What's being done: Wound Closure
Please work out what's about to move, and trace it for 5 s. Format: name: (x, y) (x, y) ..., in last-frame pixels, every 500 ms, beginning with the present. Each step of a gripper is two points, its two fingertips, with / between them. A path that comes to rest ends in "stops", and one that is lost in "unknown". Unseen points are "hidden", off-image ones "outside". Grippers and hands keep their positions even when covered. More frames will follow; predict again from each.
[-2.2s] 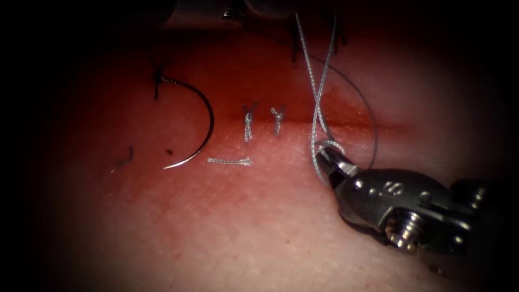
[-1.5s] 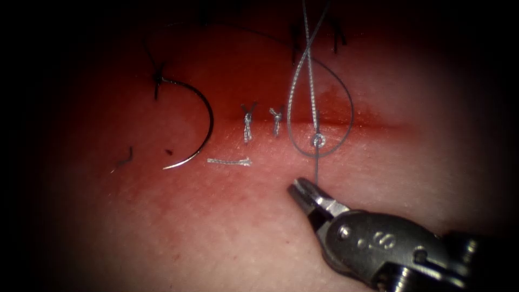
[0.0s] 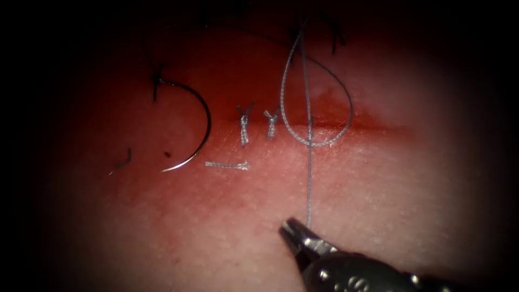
braided suture thread: (305, 93) (302, 107) (300, 120) (297, 133) (295, 140) (292, 147) (290, 154) (281, 146) (280, 136) (285, 134) (290, 136)
left gripper: outside outside outside (311, 50)/(311, 62) (314, 94)/(313, 105) (317, 137)/(315, 149) (320, 180)/(317, 193) (286, 149)/(283, 161) (281, 114)/(278, 125) (298, 100)/(296, 111) (305, 106)/(302, 116)
right gripper: (291, 219)/(281, 230) (311, 208)/(304, 240) (331, 197)/(326, 250) (351, 187)/(349, 260) (305, 149)/(303, 201) (259, 111)/(258, 142) (212, 74)/(212, 84) (233, 63)/(236, 73) (268, 100)/(273, 109) (297, 149)/(319, 163) (309, 176)/(357, 199)

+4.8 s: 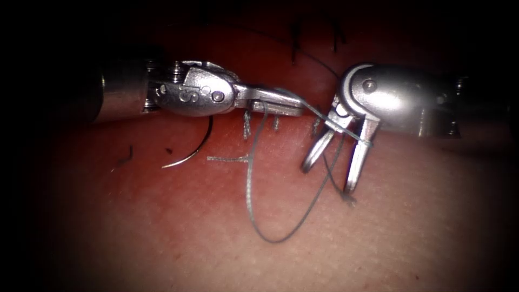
braided suture thread: (288, 135) (292, 138) (291, 141) (293, 148) (297, 147) (304, 145) (307, 144) (309, 144) (312, 144) (305, 140) (295, 136)
left gripper: (303, 102)/(301, 113) (307, 113)/(304, 122) (301, 129)/(298, 140) (301, 201)/(297, 213) outside outside outside outside (343, 205)/(337, 224) (329, 176)/(323, 194) (310, 139)/(305, 156)
right gripper: (305, 170)/(348, 192) (315, 183)/(370, 208) (328, 191)/(351, 202) (334, 164)/(343, 169) (318, 105)/(326, 110) (301, 76)/(307, 81) (300, 62)/(310, 79) (303, 48)/(317, 80) (306, 35)/(325, 82) (280, 65)/(296, 105) (246, 106)/(257, 134)

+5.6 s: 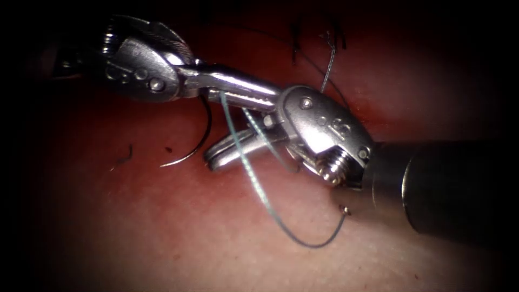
braided suture thread: (284, 130) (280, 130) (288, 127) (299, 122) (303, 120) (308, 120) (314, 123) (316, 123) (317, 122) (312, 118) (310, 115)
left gripper: (289, 95)/(284, 110) (257, 82)/(254, 97) (268, 72)/(267, 84) (285, 94)/(286, 105) (297, 102)/(299, 111) (299, 109)/(302, 117) (307, 110)/(310, 118) (308, 109)/(312, 118) (307, 108)/(311, 117) (291, 97)/(295, 104) (282, 88)/(287, 96)
right gripper: (206, 156)/(211, 168) (238, 149)/(243, 161) (260, 126)/(264, 136) (264, 91)/(267, 100) (276, 73)/(275, 82) (299, 65)/(291, 81) (294, 70)/(283, 88) (294, 71)/(281, 87) (297, 71)/(283, 84) (301, 78)/(288, 91) (286, 93)/(281, 101)

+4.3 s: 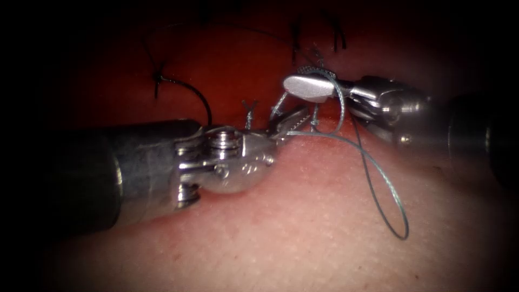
braided suture thread: (318, 122) (310, 116) (312, 116) (317, 122) (323, 129) (324, 129) (330, 134) (333, 136) (326, 130) (315, 111) (311, 85)
left gripper: (307, 108)/(311, 116) (283, 90)/(287, 97) (293, 94)/(297, 102) (315, 108)/(320, 117) (327, 117)/(332, 125) (323, 116)/(328, 126) (339, 131)/(343, 141) (347, 140)/(351, 150) (326, 124)/(329, 133) (297, 99)/(301, 108) outside
right gripper: (298, 71)/(284, 83) (294, 87)/(285, 98) (276, 89)/(273, 96) (268, 79)/(266, 86) (279, 77)/(274, 86) (319, 73)/(302, 91) (313, 78)/(298, 93) (308, 79)/(299, 90) (309, 76)/(306, 83) (312, 84)/(309, 92) (309, 106)/(306, 117)

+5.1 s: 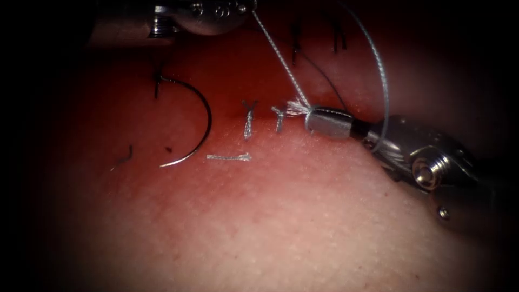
braided suture thread: (310, 79) (308, 80) (302, 83) (301, 83) (299, 84) (298, 85) (305, 88) (322, 92) (339, 97) (343, 98) (343, 98)
right gripper: (309, 110)/(306, 122) (312, 129)/(310, 139) (310, 146)/(307, 156) (309, 145)/(306, 157) (307, 152)/(305, 164) (307, 150)/(302, 169) (315, 135)/(303, 184) (300, 106)/(287, 150) (286, 77)/(270, 116) (277, 73)/(261, 111) (270, 75)/(253, 113)

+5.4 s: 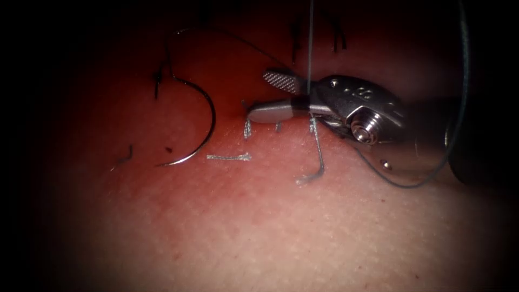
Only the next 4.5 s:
braided suture thread: (344, 99) (344, 107) (323, 131) (303, 169) (276, 166) stops
left gripper: outside outside (267, 35)/(269, 50) (212, 111)/(206, 174) (100, 200)/(107, 287) (36, 151)/(51, 218) (168, 143)/(188, 205) (310, 145)/(332, 204) (298, 146)/(315, 193) (305, 174)/(309, 189)
right gripper: (264, 76)/(247, 115) (281, 72)/(272, 94) (329, 52)/(321, 74) (338, 50)/(330, 73) (341, 53)/(332, 75) (346, 55)/(341, 97) (359, 62)/(357, 114) (369, 71)/(369, 129) (362, 86)/(363, 142) (358, 91)/(361, 147)

